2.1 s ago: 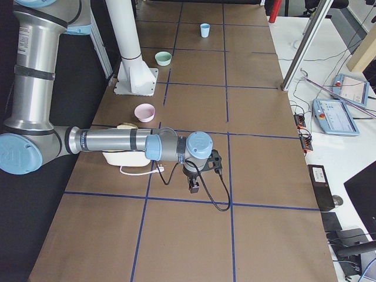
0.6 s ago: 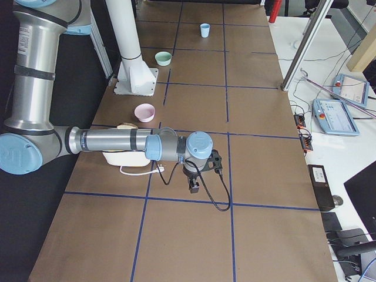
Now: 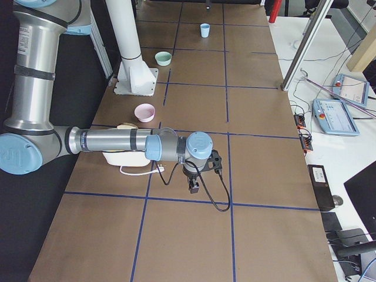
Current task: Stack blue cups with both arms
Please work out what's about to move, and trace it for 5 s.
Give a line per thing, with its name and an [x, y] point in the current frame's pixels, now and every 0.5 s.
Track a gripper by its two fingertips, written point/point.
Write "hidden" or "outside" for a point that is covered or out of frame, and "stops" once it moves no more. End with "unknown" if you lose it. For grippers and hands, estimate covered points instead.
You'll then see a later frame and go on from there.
light blue cup: [205, 30] [205, 30] [205, 30] [205, 30] [207, 32] [212, 43] [211, 62] [208, 75] [207, 79] stops
robot's left gripper: [208, 7]/[206, 11] [207, 17]/[206, 23] [205, 22]/[204, 27] [203, 26]/[203, 29] [204, 29]/[204, 30] [211, 38]/[211, 38] [208, 61]/[208, 61] [206, 74]/[206, 74] [203, 75]/[204, 78] [209, 56]/[209, 62] [215, 25]/[213, 31]
robot's right gripper: [187, 169]/[191, 188] [187, 169]/[191, 188] [187, 169]/[191, 188] [187, 169]/[191, 188] [187, 169]/[191, 188] [187, 168]/[192, 187] [188, 167]/[192, 187] [188, 167]/[192, 187] [188, 167]/[193, 186] [194, 162]/[200, 181] [201, 152]/[206, 170]

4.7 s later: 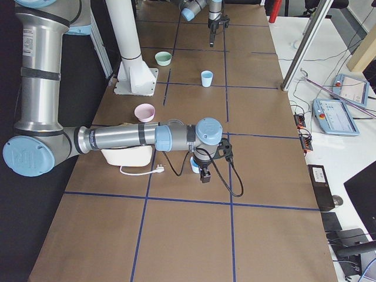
light blue cup: [198, 163] [198, 163] [198, 163] [198, 163] [198, 163] [201, 159] [204, 153] [207, 144] [214, 102] [211, 80] [208, 68]
robot's left gripper: [211, 44]/[210, 50] [217, 12]/[213, 17] outside outside stops
robot's right gripper: [197, 160]/[202, 179] [203, 146]/[207, 165] [204, 142]/[207, 160] [203, 145]/[205, 162] [201, 156]/[203, 172] [198, 162]/[199, 177] [197, 166]/[198, 177] [207, 153]/[207, 153] [212, 107]/[212, 107] [206, 72]/[206, 72] [205, 70]/[204, 70]

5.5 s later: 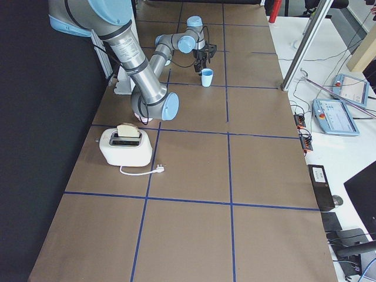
robot's right gripper: [204, 69]/[200, 76] [213, 76]/[210, 85] [222, 105]/[224, 118] [206, 152]/[212, 170] [185, 178]/[189, 198] [184, 180]/[187, 200] stops

